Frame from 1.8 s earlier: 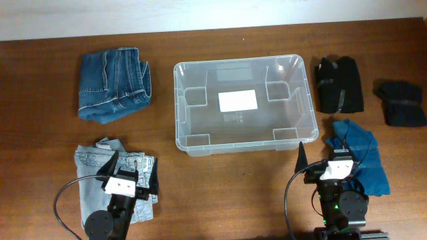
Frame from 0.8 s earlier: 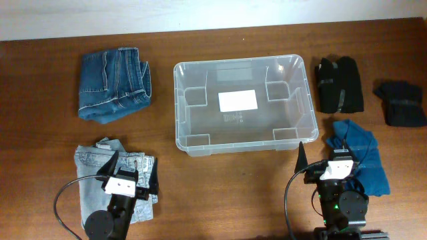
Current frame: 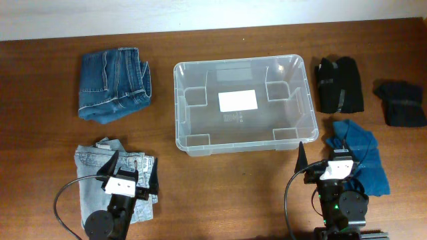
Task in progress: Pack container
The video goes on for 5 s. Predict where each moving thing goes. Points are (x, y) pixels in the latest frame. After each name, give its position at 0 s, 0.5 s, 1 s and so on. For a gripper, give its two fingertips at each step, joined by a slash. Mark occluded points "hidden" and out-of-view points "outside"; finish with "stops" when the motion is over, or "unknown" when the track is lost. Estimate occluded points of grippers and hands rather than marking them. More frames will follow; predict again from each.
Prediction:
robot's right gripper: (302, 143)/(337, 141) (302, 143)/(337, 141) (302, 143)/(337, 141) (312, 136)/(352, 132) (320, 106)/(365, 96) (302, 83)/(337, 73) (292, 93)/(322, 86) (294, 96)/(313, 94) (292, 101)/(311, 98) (293, 103)/(305, 102) (293, 102)/(301, 102)

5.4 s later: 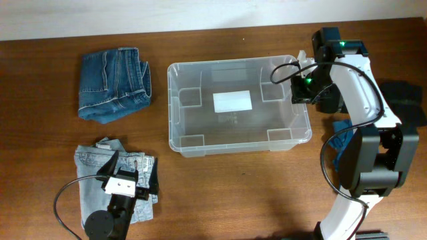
large black taped garment: (340, 85) (340, 85) (340, 85) (340, 85) (340, 85) (340, 85) (340, 85) (340, 85) (340, 83) (335, 80) (331, 77)
robot's right gripper: (293, 102)/(299, 102) (290, 104)/(295, 104) (285, 97)/(301, 97) (316, 59)/(354, 58) (344, 60)/(381, 59) (327, 86)/(358, 81) (324, 91)/(354, 85) (319, 95)/(347, 89) (330, 93)/(342, 90) (337, 90)/(341, 90) (362, 62)/(367, 63)

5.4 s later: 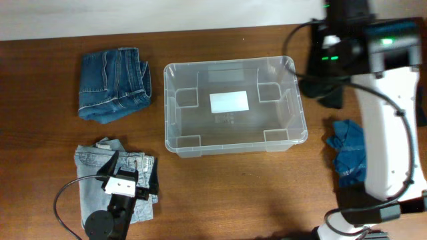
large black taped garment: (327, 74) (246, 91) (213, 101) (204, 104) (202, 106) stops
robot's right gripper: (315, 72)/(320, 73) (234, 90)/(239, 90) (206, 105)/(210, 105) (199, 104)/(205, 103) (192, 106)/(208, 103) (194, 104)/(211, 100) (234, 91)/(236, 90) (227, 95)/(227, 95) (228, 96)/(228, 96) (239, 98)/(239, 98) (242, 121)/(242, 121)

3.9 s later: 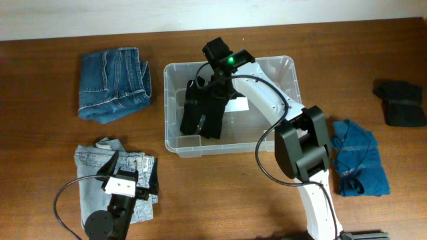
clear plastic bin: (235, 106) (234, 107) (234, 108) (233, 108) (233, 108) (233, 107) (228, 107) stops
robot's right gripper: (227, 95)/(227, 95) (237, 96)/(237, 96) (243, 116)/(243, 116) (235, 121)/(235, 121) (229, 120)/(229, 120) (221, 117)/(221, 117) (216, 116)/(216, 116) (229, 105)/(236, 103) (282, 88)/(303, 84) (283, 100)/(296, 96) (285, 101)/(292, 99)

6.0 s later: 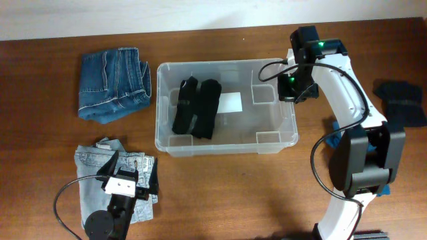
robot's right gripper: (287, 100)/(288, 100) (289, 99)/(290, 99) (292, 97)/(292, 97) (290, 94)/(301, 93) (283, 77)/(288, 76) (246, 88)/(246, 88) (224, 103)/(224, 103) (223, 102)/(224, 102) (216, 106)/(216, 106) (214, 105)/(214, 105) (248, 86)/(268, 87)

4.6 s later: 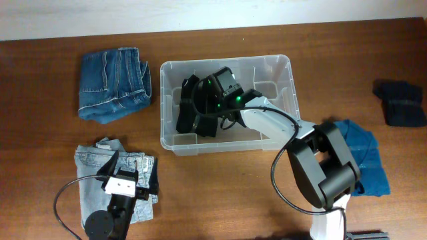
teal blue folded garment: (358, 159) (358, 159) (358, 159) (358, 159) (358, 159) (357, 159) (360, 141) (365, 118) (370, 95) (302, 65) (258, 70)
robot's right gripper: (214, 106)/(214, 106) (273, 76)/(297, 79) (371, 105)/(401, 117) (351, 142)/(383, 152) (339, 156)/(369, 165) (337, 163)/(366, 169) (341, 167)/(365, 170) (353, 164)/(355, 165) (371, 108)/(373, 109) (288, 72)/(290, 72) (243, 82)/(244, 82)

